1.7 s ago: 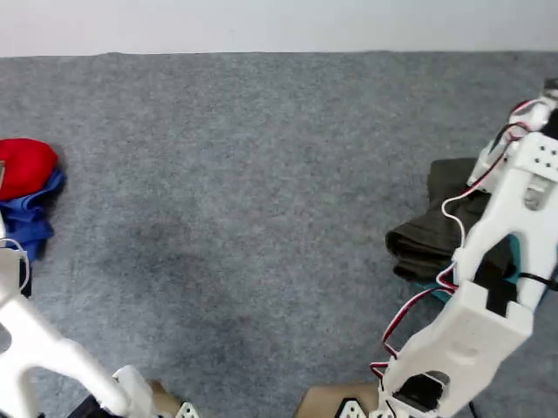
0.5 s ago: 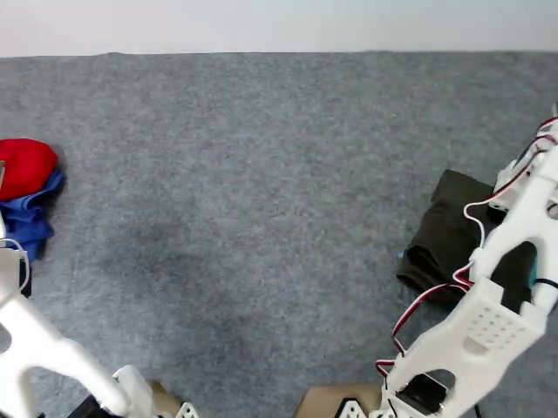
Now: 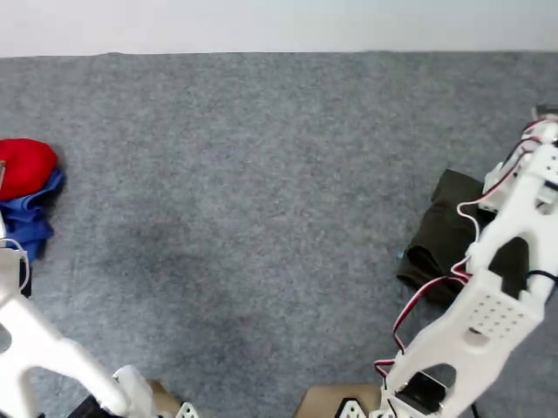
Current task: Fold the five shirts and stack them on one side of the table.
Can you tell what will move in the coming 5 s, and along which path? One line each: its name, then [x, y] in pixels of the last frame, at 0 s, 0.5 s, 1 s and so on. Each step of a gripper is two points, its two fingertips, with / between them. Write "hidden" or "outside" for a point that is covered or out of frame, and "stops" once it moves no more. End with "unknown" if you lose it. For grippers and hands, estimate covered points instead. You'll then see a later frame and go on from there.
right gripper: [499, 213]/[514, 217] [518, 216]/[534, 222] [527, 215]/[542, 222] [493, 207]/[507, 212] [455, 201]/[466, 205] [462, 204]/[473, 206] [452, 219]/[462, 221] [431, 243]/[440, 243] [452, 264]/[460, 266] [491, 282]/[500, 284] [468, 263]/[476, 265]

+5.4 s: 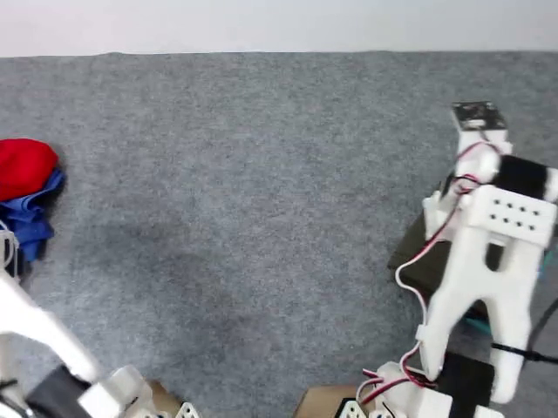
blue printed shirt: [19, 218] [19, 219] [27, 220] [63, 217] [100, 213] [124, 266] [111, 288] [107, 291] [112, 290] [112, 290] [107, 291]
red shirt: [21, 167] [21, 167] [22, 166] [25, 162] [29, 158] stops
left gripper: [13, 266]/[0, 270] outside outside outside [113, 170]/[106, 170] [106, 222]/[81, 221] [52, 278]/[25, 283] [54, 288]/[34, 295] [91, 292]/[74, 295] [83, 331]/[68, 331] [63, 335]/[53, 334]
right gripper: [443, 244]/[452, 245] [428, 241]/[437, 241] [417, 239]/[425, 239] [417, 239]/[425, 239] [417, 239]/[425, 239] [403, 239]/[412, 238] [380, 241]/[389, 237] [366, 239]/[374, 234] [363, 235]/[372, 230] [379, 237]/[388, 233] [379, 237]/[388, 233]

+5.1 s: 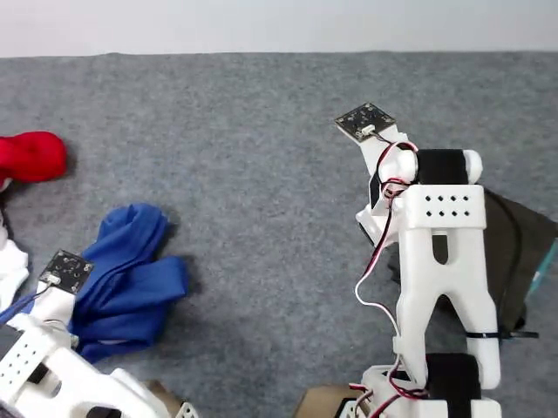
blue printed shirt: [106, 292] [106, 294] [116, 290] [126, 286] [133, 283] stops
left gripper: [59, 335]/[51, 334] [42, 292]/[35, 292] [165, 243]/[158, 240] [229, 213]/[212, 207] [151, 241]/[120, 236] [44, 294]/[15, 294] [18, 302]/[2, 307] outside outside outside outside
right gripper: [379, 237]/[388, 233] [379, 237]/[388, 233] [379, 237]/[388, 233] [379, 237]/[388, 233] [379, 237]/[388, 233] [379, 237]/[388, 233] [379, 237]/[388, 233] [379, 237]/[388, 233] [378, 237]/[386, 233] [371, 239]/[380, 234] [312, 227]/[324, 220]

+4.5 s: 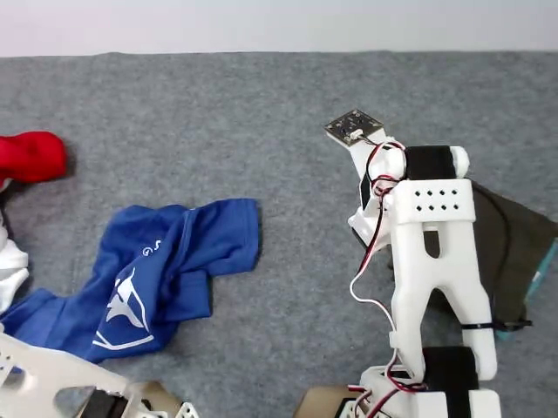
blue printed shirt: [133, 283] [131, 282] [130, 281] [129, 280] [129, 280] [134, 283] [142, 282] [146, 281] [146, 281] [149, 276] [169, 250]
left gripper: outside outside outside outside outside outside outside outside [4, 266]/[0, 266] [6, 247]/[1, 247] [45, 205]/[38, 203]
right gripper: [371, 239]/[380, 234] [312, 227]/[324, 220] [253, 216]/[267, 205] [198, 218]/[214, 203] [191, 237]/[201, 226] [216, 270]/[224, 262] [220, 267]/[231, 255] [198, 244]/[212, 228] [169, 235]/[176, 226] [188, 220]/[193, 214] [240, 179]/[246, 175]

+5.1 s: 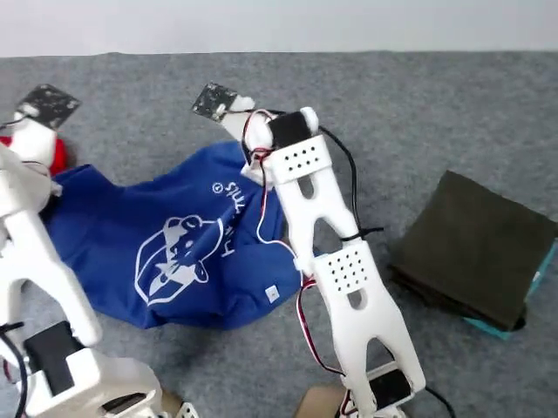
blue printed shirt: [174, 244] [174, 261] [174, 266] [174, 266] [174, 266] [176, 262] [180, 219] [194, 204] [210, 197] [216, 213] [204, 247]
left gripper: [54, 196]/[47, 193] [66, 213]/[59, 211] [71, 219]/[65, 217] [71, 219]/[65, 217] [71, 219]/[65, 217] [71, 219]/[65, 217] [46, 159]/[39, 157] outside outside outside [21, 149]/[16, 149]
right gripper: [251, 170]/[257, 165] [268, 221]/[278, 215] [259, 213]/[276, 205] [253, 212]/[265, 205] [248, 211]/[255, 206] [245, 194]/[251, 190] [279, 127]/[286, 123] [347, 107]/[357, 102] [421, 102]/[435, 96] [475, 122]/[491, 115] [420, 183]/[432, 176]

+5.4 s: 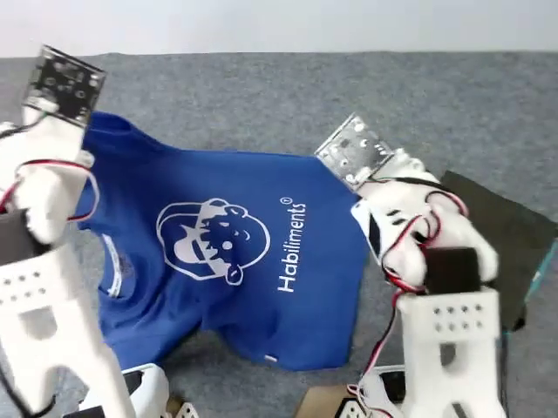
blue printed shirt: [218, 244] [221, 219] [223, 191] [225, 161] [207, 118] [192, 89] [193, 128] [199, 199] [208, 202] [217, 187] [227, 173]
left gripper: [87, 135]/[80, 133] [114, 106]/[107, 104] [126, 74]/[119, 73] [127, 42]/[120, 40] [87, 21]/[80, 19] [54, 4]/[47, 3] outside [59, 57]/[51, 55] [81, 55]/[72, 53] [107, 53]/[100, 51] [134, 51]/[127, 49]
right gripper: [366, 190]/[373, 185] [344, 138]/[351, 134] [331, 97]/[338, 93] [324, 63]/[331, 58] [345, 40]/[353, 35] [372, 22]/[382, 16] [407, 39]/[420, 31] [377, 123]/[386, 115] [358, 121]/[366, 114] [343, 98]/[351, 92] [327, 74]/[335, 70]

